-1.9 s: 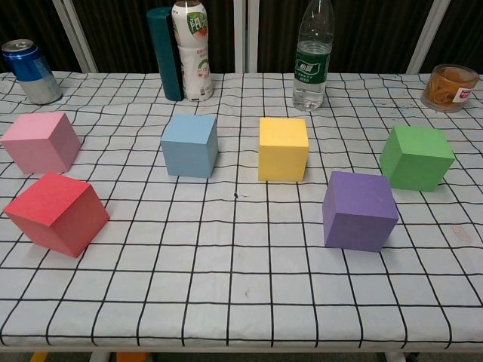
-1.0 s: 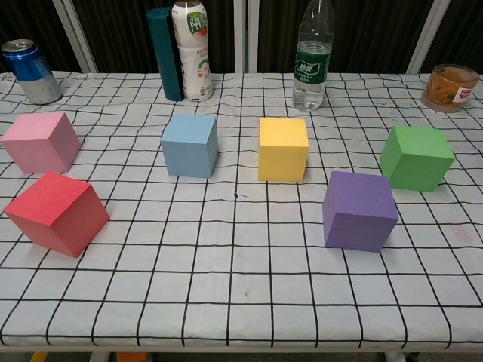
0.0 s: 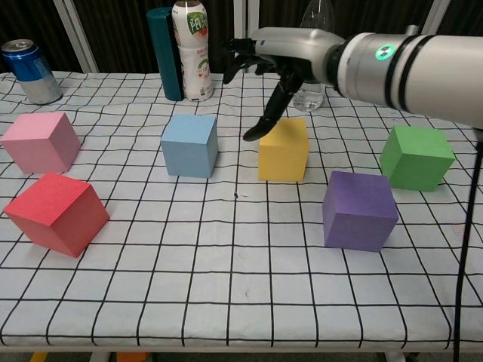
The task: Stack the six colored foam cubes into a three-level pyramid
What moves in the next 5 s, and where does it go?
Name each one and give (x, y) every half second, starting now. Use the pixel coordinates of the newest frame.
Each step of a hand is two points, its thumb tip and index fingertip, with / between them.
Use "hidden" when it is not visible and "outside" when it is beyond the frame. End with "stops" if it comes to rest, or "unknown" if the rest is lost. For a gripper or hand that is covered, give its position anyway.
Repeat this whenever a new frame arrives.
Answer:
blue foam cube: (189, 146) (189, 146) (189, 140) (209, 141) (223, 145) stops
pink foam cube: (41, 143) (41, 143) (41, 143) (41, 143) (41, 143) (41, 143) (41, 143) (44, 141) (54, 134) (110, 118) (142, 133)
left robot hand: outside outside outside outside outside outside (4, 130)/(21, 72) (26, 149)/(58, 98) (48, 146)/(70, 106) (104, 129)/(126, 89) (137, 143)/(159, 104)
right robot hand: (244, 138)/(220, 48) (205, 154)/(185, 81) (193, 147)/(176, 86) (215, 147)/(193, 91) (232, 149)/(206, 95) (273, 126)/(248, 71) (425, 63)/(410, 6) (480, 79)/(481, 15) outside outside outside

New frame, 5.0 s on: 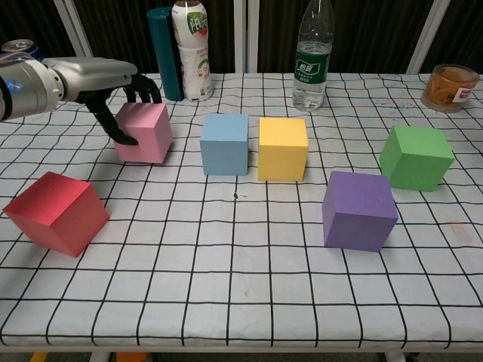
pink foam cube: (142, 133) (165, 134) (174, 143) (175, 143) (175, 143) (176, 143) (180, 143) stops
left robot hand: (137, 143)/(159, 104) (162, 145)/(183, 105) (171, 155)/(197, 114) (163, 153)/(197, 103) (161, 149)/(191, 113) (165, 149)/(189, 114) (169, 150)/(193, 115) (172, 149)/(195, 114) (172, 149)/(203, 102) (135, 131)/(165, 73) (36, 106)/(54, 47)
right robot hand: outside outside outside outside outside outside outside outside outside (481, 94)/(453, 26) (374, 139)/(346, 62)

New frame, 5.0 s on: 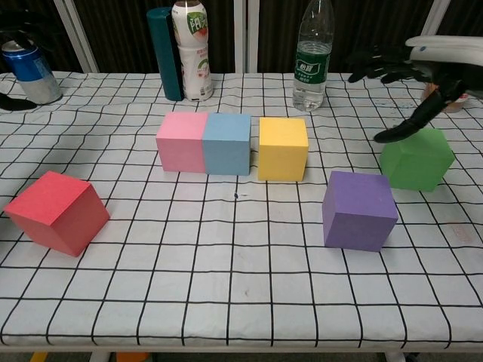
yellow foam cube: (283, 149) (283, 149) (283, 149) (282, 141) (272, 143) (272, 143) (266, 144) stops
left robot hand: (36, 106)/(54, 47) (11, 96)/(15, 36) (1, 91)/(1, 34) outside outside outside outside outside outside (0, 128)/(24, 54) (0, 198)/(59, 130)
right robot hand: (374, 139)/(346, 62) (291, 153)/(270, 84) (289, 160)/(267, 91) (286, 152)/(269, 84) (275, 154)/(259, 87) (275, 153)/(258, 87) (270, 155)/(252, 89) (265, 159)/(246, 95) (280, 141)/(261, 73) (408, 74)/(400, 4) (466, 78)/(464, 8)

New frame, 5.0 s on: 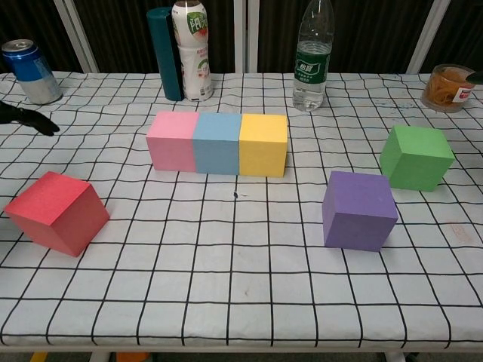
red foam cube: (57, 214) (57, 214) (72, 141) (126, 86) (167, 93) (179, 100) (182, 103) (183, 103) (183, 103) (188, 102) (187, 103)
left robot hand: (0, 198)/(59, 130) (22, 236)/(87, 170) (51, 158)/(80, 103) (110, 97)/(132, 49) (154, 101)/(172, 58) (167, 108)/(185, 68) (170, 113)/(191, 71) (168, 113)/(200, 61) (172, 112)/(194, 68) (178, 111)/(199, 69) (178, 112)/(199, 70)
right robot hand: (466, 78)/(464, 8) (463, 89)/(457, 14) (469, 81)/(468, 11) (477, 78)/(477, 11) outside outside outside outside outside outside outside

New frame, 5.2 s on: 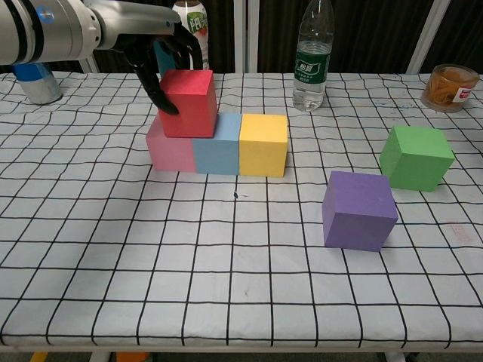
green foam cube: (416, 158) (416, 158) (416, 158) (416, 158) (416, 158) (416, 158) (409, 137) (363, 99) (292, 81) (256, 91) (247, 98)
left robot hand: (177, 113)/(199, 71) (177, 114)/(200, 72) (172, 116)/(205, 64) (121, 89)/(149, 15) (63, 93)/(84, 12) (56, 87)/(80, 7) (53, 84)/(76, 5) outside outside outside outside
right robot hand: outside outside outside outside (446, 167)/(423, 92) (428, 173)/(397, 97) (414, 151)/(385, 73) (368, 112)/(340, 28) (295, 92)/(265, 11) (257, 102)/(227, 26) (248, 108)/(220, 32)

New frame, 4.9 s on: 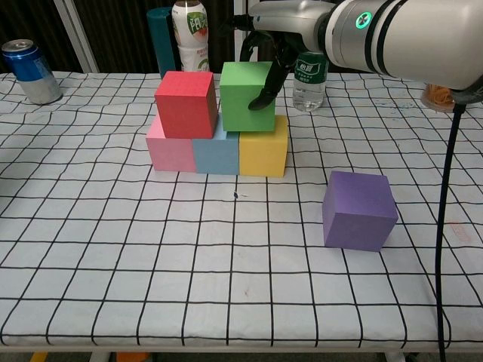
green foam cube: (248, 97) (244, 100) (240, 105) stops
purple foam cube: (358, 211) (358, 211) (358, 211) (358, 211) (358, 211) (358, 211) (358, 211) (358, 211) (358, 211) (353, 190) (334, 108)
right robot hand: (249, 107)/(221, 32) (245, 111)/(218, 35) (241, 116)/(214, 40) (239, 116)/(212, 40) (238, 117)/(211, 42) (239, 120)/(212, 44) (285, 136)/(253, 53) (389, 170)/(349, 72) (410, 215)/(366, 115) (374, 212)/(336, 121) (354, 127)/(316, 25)

